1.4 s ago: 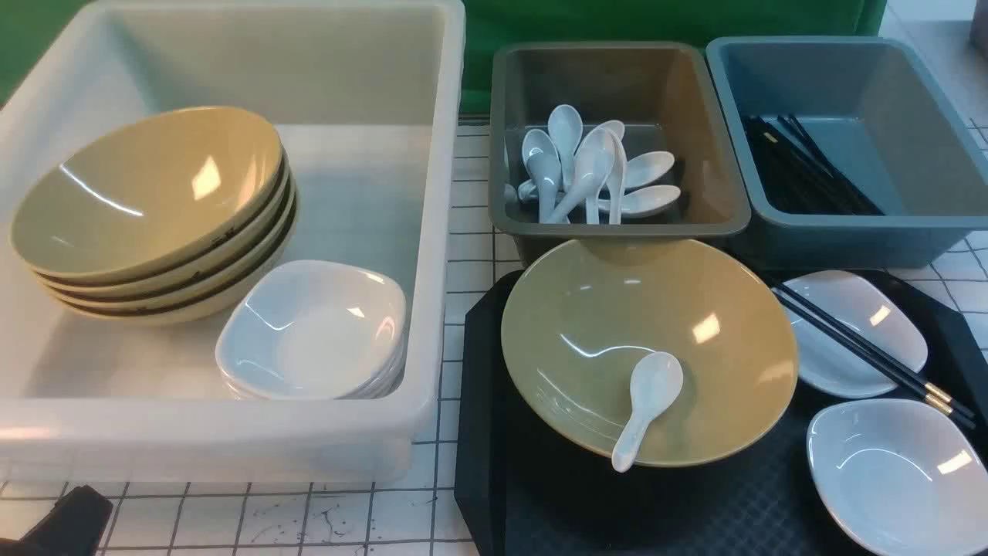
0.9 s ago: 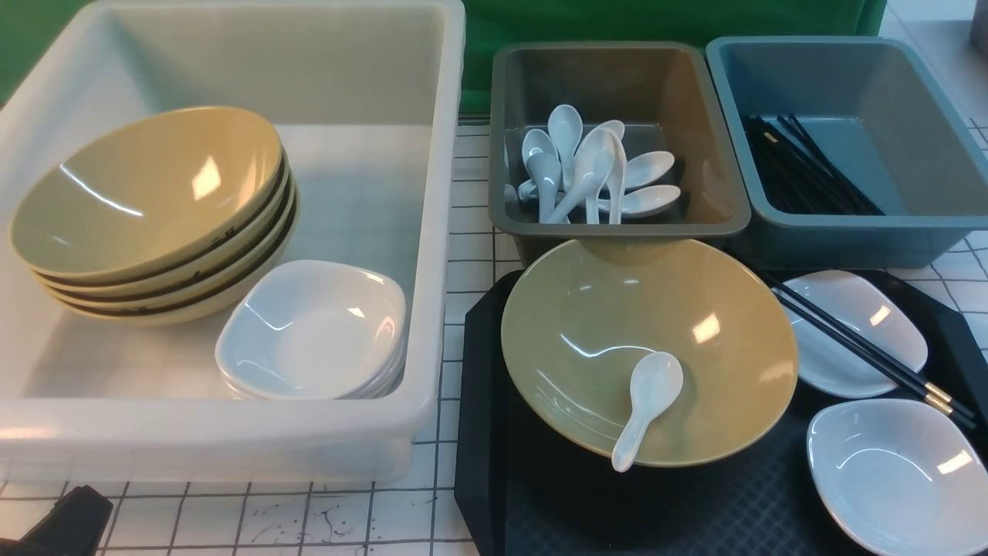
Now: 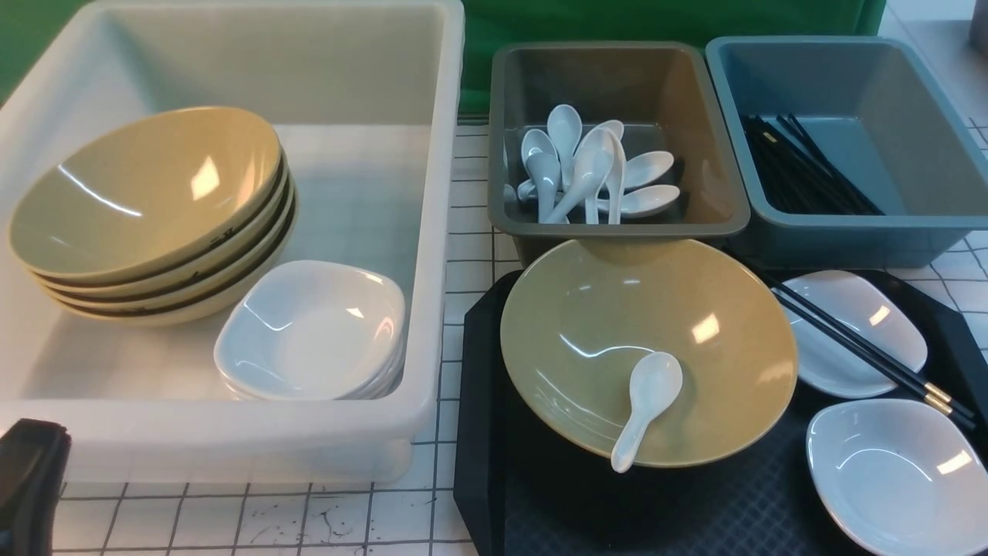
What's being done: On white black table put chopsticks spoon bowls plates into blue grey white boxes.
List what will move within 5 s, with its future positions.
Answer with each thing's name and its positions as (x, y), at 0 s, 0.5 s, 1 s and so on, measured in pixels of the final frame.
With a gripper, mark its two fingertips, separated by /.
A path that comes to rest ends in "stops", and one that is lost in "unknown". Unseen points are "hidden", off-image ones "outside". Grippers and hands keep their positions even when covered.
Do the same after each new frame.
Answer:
pair of black chopsticks: (864, 346) (864, 346) (864, 346) (864, 346) (864, 346) (864, 346) (864, 346) (864, 342) (868, 340) (905, 302) (923, 167)
robot's left gripper: (54, 437)/(54, 437) (174, 387)/(174, 387) (358, 411)/(358, 411) (438, 338)/(438, 339) (438, 343)/(439, 343) (440, 354)/(440, 354) (440, 364)/(441, 364) (440, 361)/(440, 361) (440, 357)/(440, 357) (443, 356)/(443, 356) (493, 219)/(493, 219)
robot's right gripper: outside outside outside (949, 479)/(956, 475) (921, 418)/(931, 412) (914, 411)/(938, 391) (888, 377)/(933, 350) (845, 352)/(886, 328) (856, 364)/(865, 357) (950, 406)/(959, 400) (921, 227)/(934, 224)

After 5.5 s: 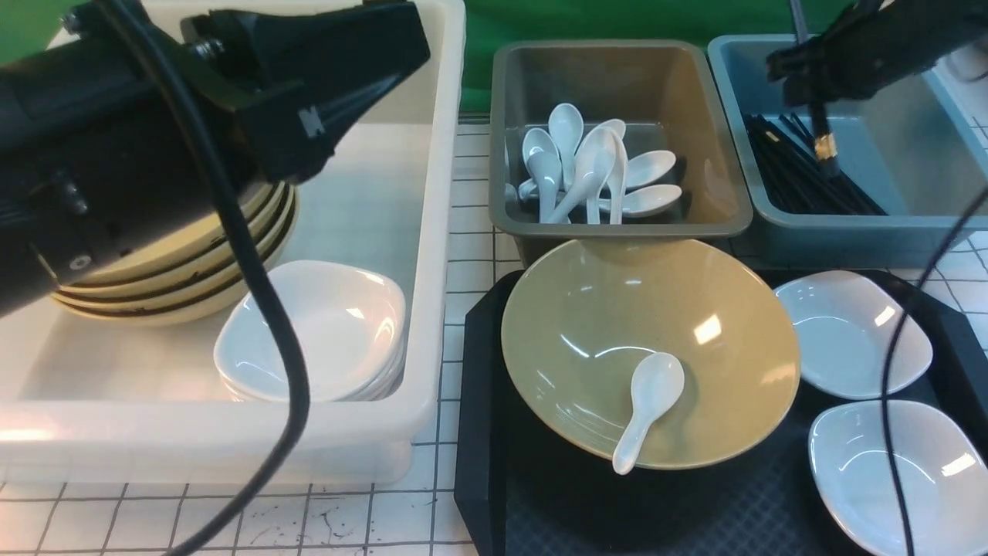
pair of black chopsticks: (812, 74) (797, 164) (801, 164) (805, 164) (806, 164) (806, 164) (806, 164) (806, 164) (806, 164) hidden (806, 164)
small white square dish: (903, 480) (903, 480) (903, 480) (903, 480) (904, 470) (961, 477) (619, 324) (339, 242) (310, 295) (304, 326) (307, 324)
robot's left gripper: (410, 31)/(410, 31) (416, 74)/(416, 74) (464, 316)/(464, 316) (470, 312)/(470, 312) (471, 315)/(471, 315) (466, 315)/(466, 316) (264, 315)/(264, 315) outside outside outside (127, 341)/(128, 341)
robot's right gripper: (789, 97)/(799, 97) (789, 133)/(835, 129) (880, 287)/(909, 277) (811, 524)/(872, 491) (813, 510)/(851, 487) (934, 549)/(941, 544) (679, 272)/(683, 263) (297, 312)/(301, 304) (306, 339)/(314, 315) (289, 289)/(322, 220) (703, 232)/(721, 213)

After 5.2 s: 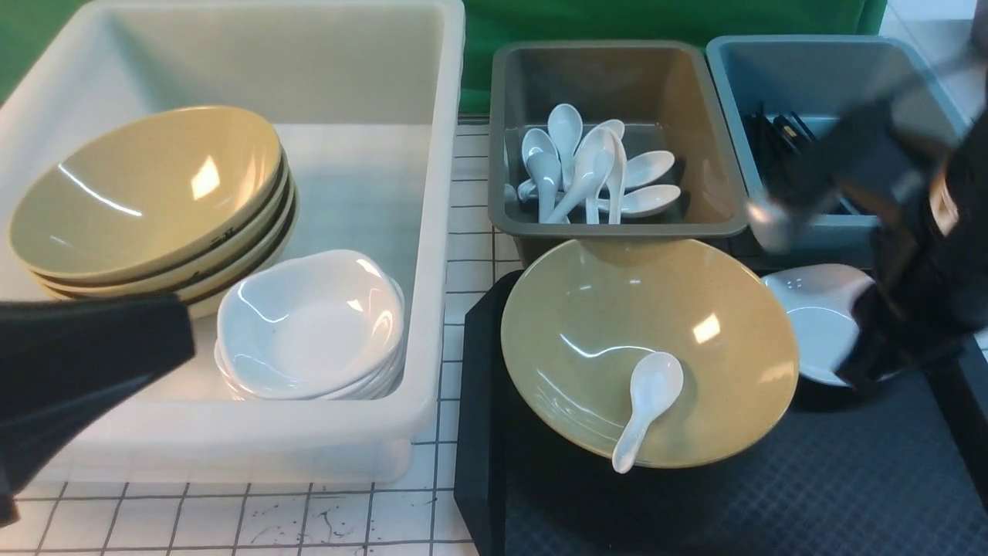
small white square dish: (837, 324) (837, 324) (839, 322) (847, 311) (856, 290) (406, 273) (293, 307) (304, 317) stops
robot's left gripper: (183, 321)/(183, 321) (285, 270)/(286, 270) (286, 263)/(287, 263) (288, 263)/(288, 264) (290, 292)/(290, 292) (30, 306)/(30, 306) outside outside (223, 355)/(224, 355) (614, 414)/(615, 415) (648, 396)/(670, 403)
robot's right gripper: (869, 357)/(895, 335) (830, 390)/(870, 348) (792, 389)/(825, 346) (804, 374)/(814, 355) (909, 372)/(914, 367) (357, 298)/(358, 288) (291, 358)/(291, 347) (344, 390)/(350, 308) (610, 313)/(622, 290) outside outside

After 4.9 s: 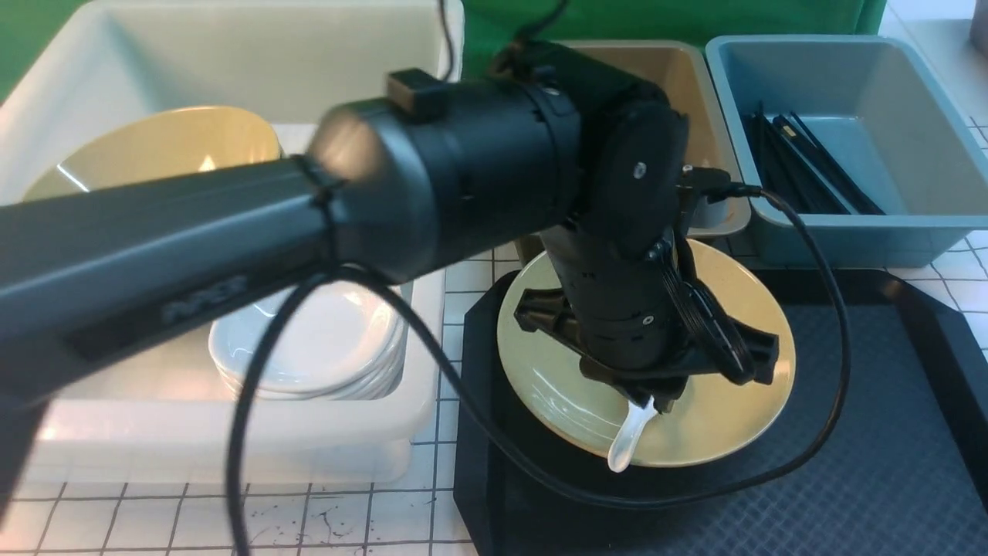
white soup spoon: (645, 403) (645, 403) (645, 355) (634, 74) (603, 104) (588, 170) hidden (588, 170) hidden (590, 167) (590, 167)
large tan bowl: (647, 351) (647, 351) (647, 351) (647, 351) (647, 351) (647, 351) (647, 351) (653, 362) (685, 419) (438, 212) (198, 149)
robot's left gripper: (662, 395)/(670, 398) (610, 426)/(664, 446) (647, 398)/(657, 402) (636, 111)/(645, 112) (584, 115)/(622, 117) (599, 88)/(617, 88) (689, 401)/(711, 418) (667, 416)/(726, 479) (756, 448)/(764, 458) (645, 177)/(648, 179) (237, 113)/(239, 115)

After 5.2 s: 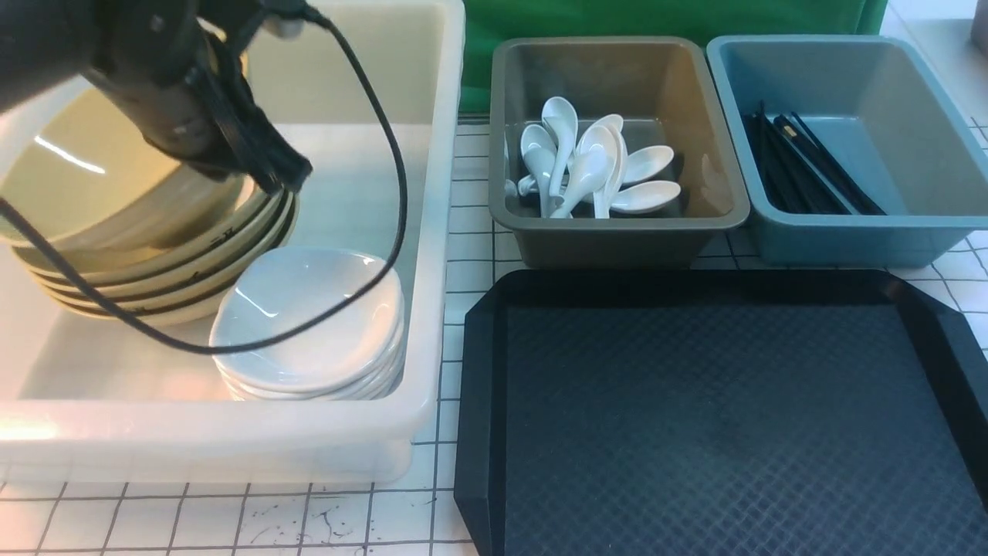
large tan bowl: (120, 156) (129, 168) (137, 179) stops
robot's left gripper: (239, 155)/(241, 157) (222, 151)/(278, 189) (237, 174)/(240, 174) (211, 420)/(211, 420) (255, 511)/(255, 511) outside outside outside outside (139, 463)/(139, 463) (88, 508)/(88, 508)

